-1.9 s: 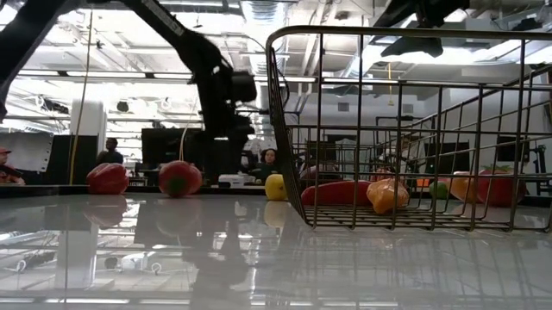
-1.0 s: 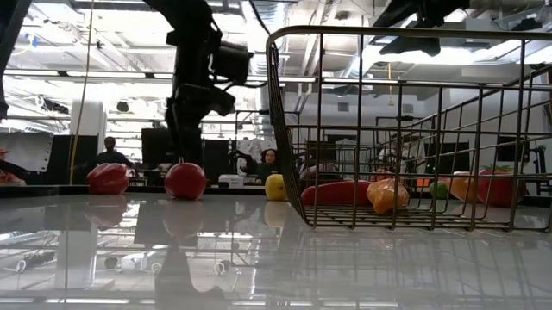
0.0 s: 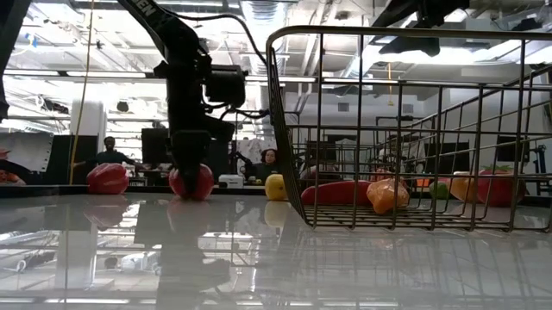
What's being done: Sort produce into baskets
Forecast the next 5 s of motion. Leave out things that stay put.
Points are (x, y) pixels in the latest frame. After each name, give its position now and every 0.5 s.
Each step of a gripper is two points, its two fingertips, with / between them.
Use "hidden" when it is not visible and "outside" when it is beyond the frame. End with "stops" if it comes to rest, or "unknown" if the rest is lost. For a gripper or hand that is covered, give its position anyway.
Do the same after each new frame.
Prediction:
red apple: (191, 181) (233, 139) (275, 96) (296, 114) (310, 146) (325, 178) stops
yellow lemon: (277, 187) (277, 187) (277, 187) (277, 187) (277, 187) (277, 187) (278, 188) (279, 188) (277, 184) (262, 164) (269, 181)
robot's left gripper: (186, 190)/(190, 194) (197, 183)/(205, 183) (268, 114)/(283, 100) (301, 115)/(324, 95) (252, 125)/(272, 114) (252, 161)/(262, 161) (270, 181)/(278, 180) (277, 182)/(287, 181) (277, 185)/(284, 182) (258, 161)/(265, 157) (277, 105)/(287, 94)

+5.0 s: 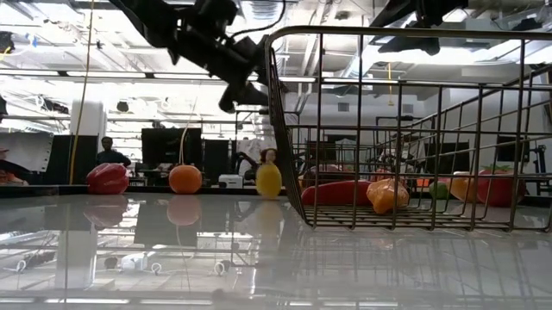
yellow lemon: (269, 181) (267, 185) (275, 185) (275, 186) (275, 186) (275, 186) (272, 185) (262, 166) (273, 132) (318, 158) (312, 182)
robot's left gripper: (277, 105)/(287, 94) (250, 137)/(263, 133) (231, 151)/(242, 147) (246, 172)/(254, 172) (270, 173)/(275, 174) (275, 184)/(280, 186) (277, 185)/(279, 185) (261, 168)/(264, 169) (267, 120)/(274, 118) (300, 127)/(316, 116) (300, 96)/(316, 82)
robot's right gripper: (370, 33)/(379, 54) (371, 32)/(379, 54) (368, 33)/(378, 55) (355, 44)/(368, 65) (355, 48)/(368, 68) (355, 48)/(369, 68) (355, 48)/(368, 68) (355, 47)/(368, 67) (357, 48)/(368, 68) (362, 56)/(374, 74) (408, 98)/(423, 107)

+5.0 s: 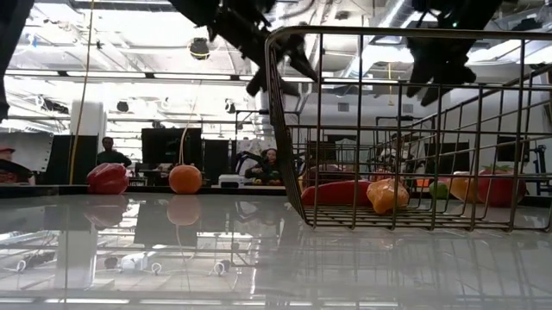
red tomato with green stem: (500, 187) (500, 187) (500, 187) (500, 187) (485, 187) (437, 131) (404, 126) (382, 156) (364, 179) stops
robot's left gripper: (300, 96)/(316, 82) (276, 91)/(285, 77) (239, 91)/(249, 80) (236, 85)/(247, 73) (238, 83)/(248, 71) (239, 79)/(249, 66) (236, 77)/(247, 66) (236, 77)/(247, 66) (236, 78)/(247, 66) (236, 78)/(247, 67) (233, 84)/(245, 73)
robot's right gripper: (408, 98)/(423, 107) (438, 130)/(454, 137) (481, 160)/(499, 159) (491, 173)/(521, 170) (469, 187)/(502, 188) (428, 142)/(456, 148) (356, 79)/(375, 100) (399, 120)/(423, 130) (448, 159)/(464, 159) (458, 172)/(467, 169) (470, 186)/(478, 181)

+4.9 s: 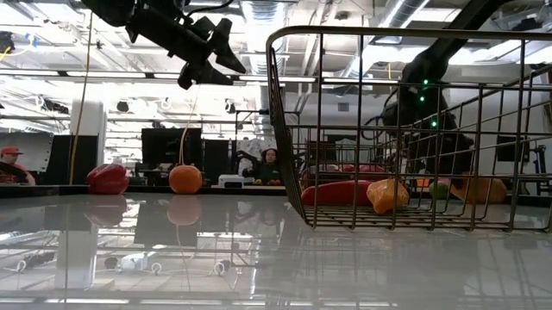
tan potato: (479, 188) (483, 183) (425, 123) (396, 74) (366, 113) (357, 174) (374, 180) stops
orange carrot: (387, 195) (387, 195) (387, 195) (387, 195) (389, 195) (405, 196) (434, 197) stops
robot's right gripper: (466, 184)/(475, 180) (469, 179)/(477, 175) (406, 114)/(424, 122) (373, 26)/(378, 57) (367, 41)/(373, 85) (393, 91)/(406, 109) (406, 140)/(419, 146) (406, 157)/(431, 161) (410, 174)/(434, 172) (411, 168)/(430, 167) (402, 157)/(419, 158)

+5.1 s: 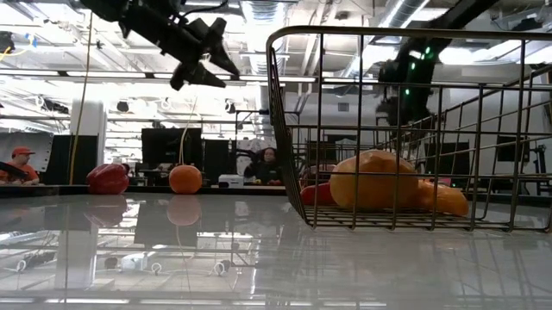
round orange: (185, 179) (185, 179) (185, 179) (186, 179) (185, 178) (228, 126) (268, 93) (288, 96) (308, 100) (311, 142) (309, 157)
robot's left gripper: (227, 87)/(239, 76) (182, 133)/(197, 126) (188, 157)/(208, 155) (185, 173)/(204, 177) (177, 181)/(192, 187) (228, 135)/(243, 118) (282, 96)/(295, 74) (303, 114)/(321, 91) (308, 113)/(327, 91) (306, 114)/(330, 90) (246, 113)/(266, 108)
robot's right gripper: (395, 146)/(412, 148) (349, 96)/(363, 104) (337, 88)/(351, 99) (338, 89)/(352, 99) (337, 88)/(352, 99) (335, 86)/(349, 97) (333, 82)/(348, 96) (350, 64)/(364, 79) (371, 63)/(385, 74) stops

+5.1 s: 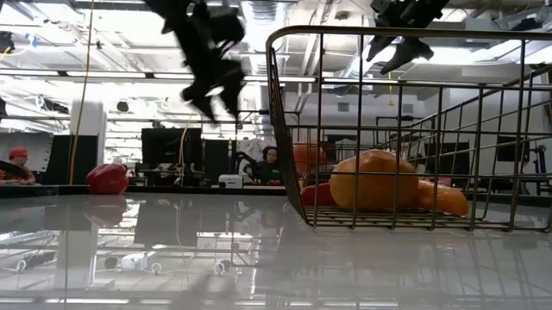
red bell pepper: (108, 179) (108, 179) (108, 179) (108, 179) (108, 179) (108, 178) (110, 177) (111, 175) (200, 134) (288, 94) (315, 85)
robot's left gripper: (221, 125)/(241, 122) (135, 149)/(162, 155) (112, 150)/(143, 156) (137, 143)/(165, 147) (126, 158)/(135, 174) (116, 159)/(121, 176) (105, 174)/(104, 189) (116, 175)/(119, 183) (216, 147)/(228, 144) (300, 97)/(310, 79) (312, 89)/(325, 72)
robot's right gripper: (368, 63)/(382, 75) (368, 63)/(382, 75) (367, 63)/(382, 75) (363, 58)/(377, 71) (361, 59)/(375, 72) (360, 59)/(372, 71) (358, 56)/(369, 69) (357, 55)/(368, 68) (357, 56)/(368, 68) (364, 63)/(376, 75) (373, 76)/(385, 86)

